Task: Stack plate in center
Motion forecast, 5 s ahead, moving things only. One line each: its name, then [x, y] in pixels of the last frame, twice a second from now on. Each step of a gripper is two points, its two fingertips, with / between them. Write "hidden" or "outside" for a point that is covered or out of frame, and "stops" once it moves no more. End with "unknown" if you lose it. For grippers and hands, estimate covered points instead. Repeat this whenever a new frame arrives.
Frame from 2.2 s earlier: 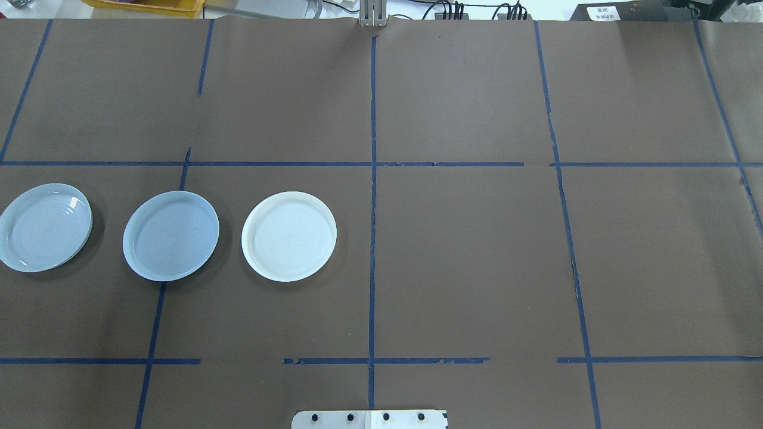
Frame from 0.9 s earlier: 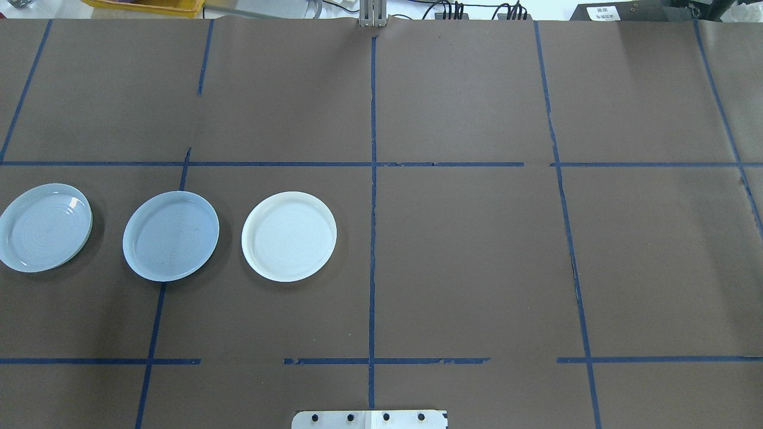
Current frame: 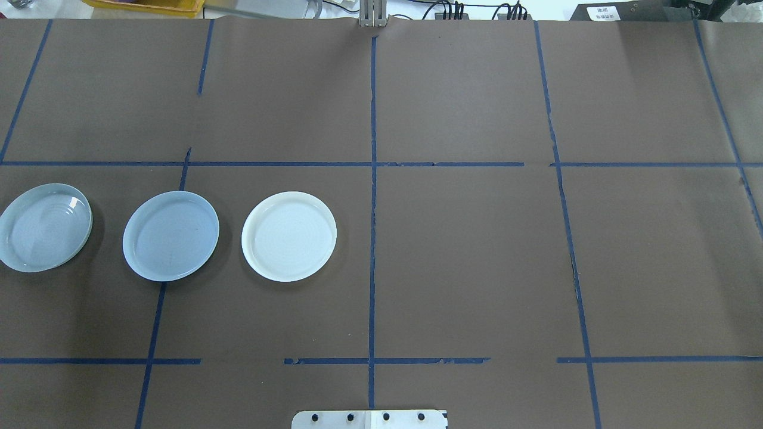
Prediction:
light blue plate: [44, 228] [44, 228] [45, 229] [51, 245] [49, 221] [72, 191] [121, 203] [166, 235] stops
black gripper: outside [14, 240]/[0, 255] [16, 243]/[1, 254] [14, 241]/[8, 245] [6, 217]/[2, 222] [27, 194]/[22, 199] [74, 204]/[68, 209] [130, 224]/[116, 230] [188, 202]/[145, 217] [232, 217]/[189, 232] [261, 234]/[217, 249]

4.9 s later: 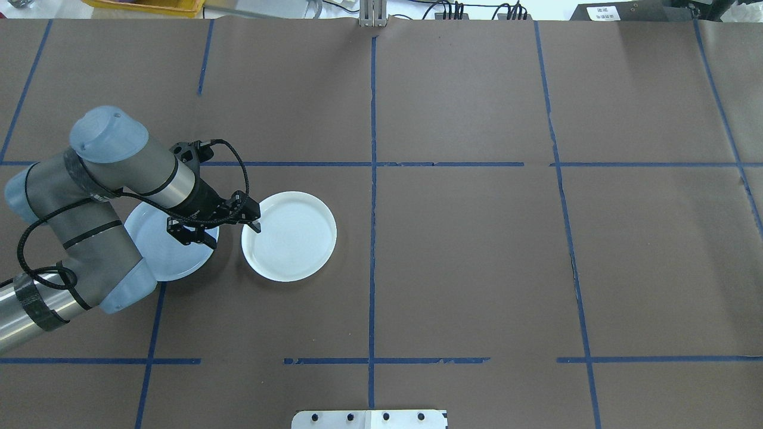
white plate: [288, 236] [288, 236] [288, 236] [289, 236] [286, 244] [247, 214] [172, 211] [163, 219] [168, 233] stops
black gripper: [259, 230]/[216, 245] [261, 244]/[226, 257] [257, 255]/[240, 262] [255, 259]/[243, 263] [243, 255]/[238, 259] [199, 221]/[195, 225] [127, 211]/[122, 216] [118, 219]/[114, 224] [123, 219]/[98, 225] [97, 185]/[57, 191] outside

